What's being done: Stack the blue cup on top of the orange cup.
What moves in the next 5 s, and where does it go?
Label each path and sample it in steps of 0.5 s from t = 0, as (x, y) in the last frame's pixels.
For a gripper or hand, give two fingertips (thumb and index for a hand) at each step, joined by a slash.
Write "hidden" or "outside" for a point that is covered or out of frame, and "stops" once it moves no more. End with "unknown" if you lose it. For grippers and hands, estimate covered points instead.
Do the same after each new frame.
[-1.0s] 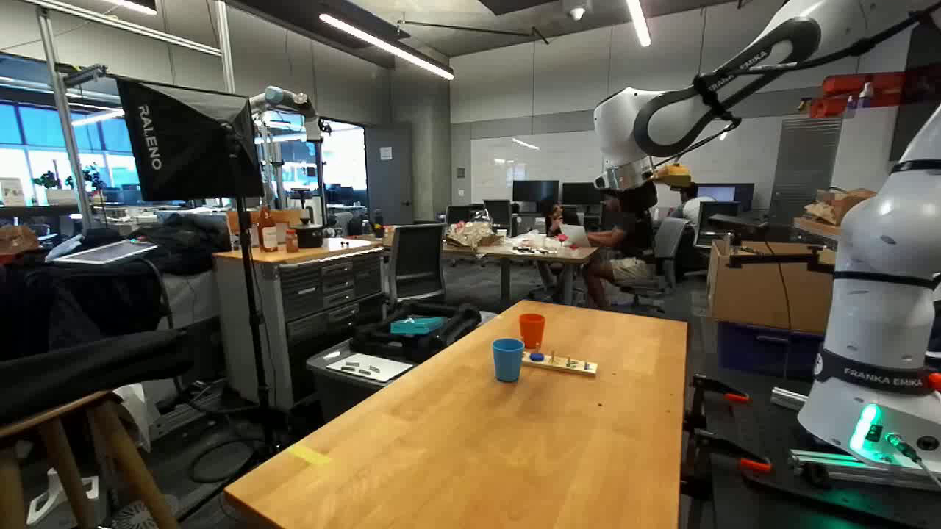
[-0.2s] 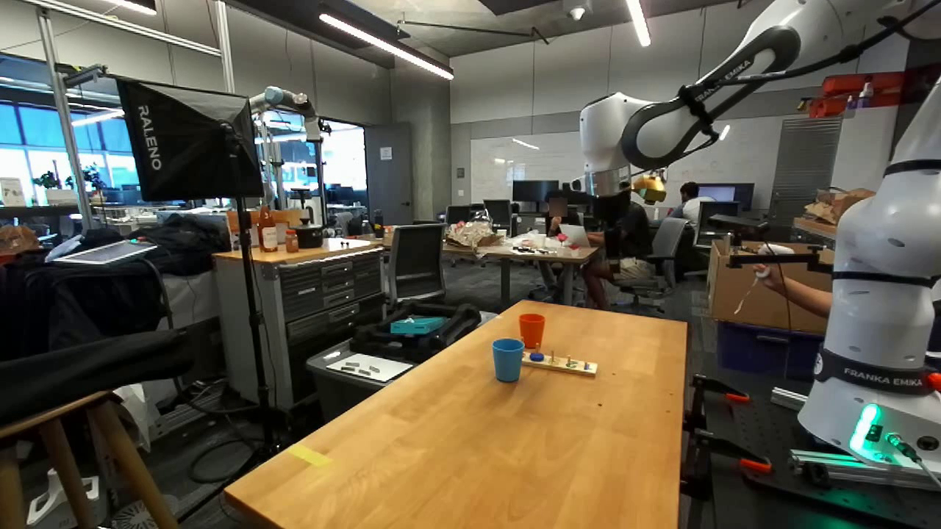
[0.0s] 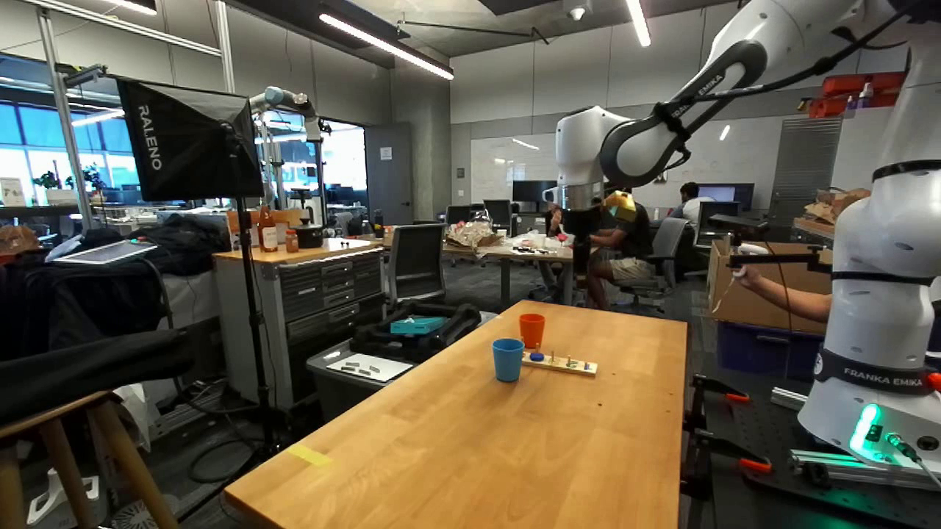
blue cup: (507, 360) (507, 360) (507, 360) (508, 360) (507, 358) (503, 352) (498, 316) (510, 289) (526, 290) (533, 302) (533, 301)
human hand: (743, 266)/(732, 270) (715, 268)/(705, 273) (710, 278)/(700, 282) (714, 285)/(704, 289) (719, 283)/(708, 288) (729, 271)/(719, 276) (748, 269)/(738, 275) (756, 282)/(745, 288) (755, 291)/(743, 297) stops
gripper: (586, 269)/(585, 286) (527, 313)/(522, 332) (499, 339)/(491, 360) (500, 344)/(491, 366) (502, 360)/(498, 373) (502, 364)/(502, 365) (491, 326)/(490, 328) (505, 286)/(505, 287) (527, 303)/(526, 304) stops

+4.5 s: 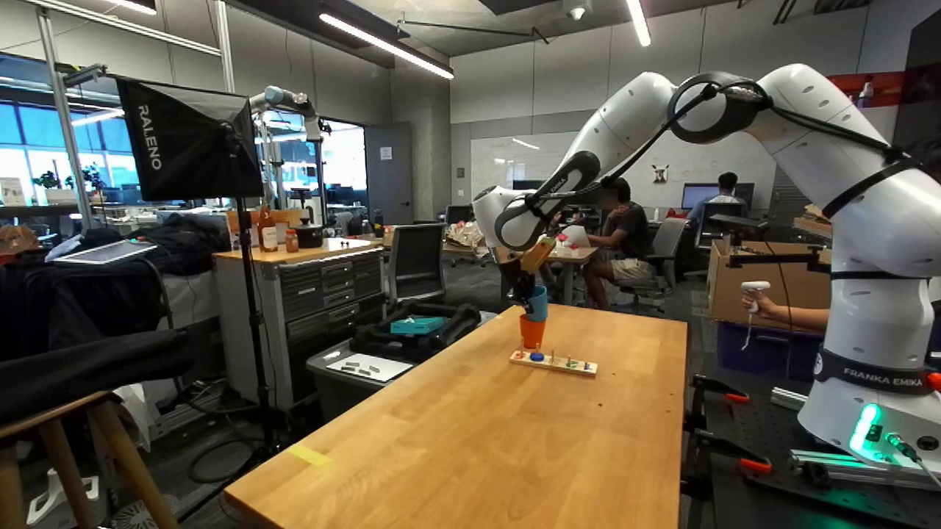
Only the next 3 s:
blue cup: (534, 303) (533, 301) (532, 302) (532, 316) stops
human hand: (754, 292)/(743, 298) (752, 292)/(740, 298) (751, 289)/(739, 295) (757, 273)/(745, 278) (770, 269)/(758, 274) (789, 275)/(778, 282) (806, 281)/(794, 288)
gripper: (532, 311)/(531, 311) (530, 308)/(530, 309) (528, 305)/(527, 306) (531, 297)/(522, 309) (514, 287)/(500, 302) (500, 261)/(488, 270) (502, 255)/(491, 264)

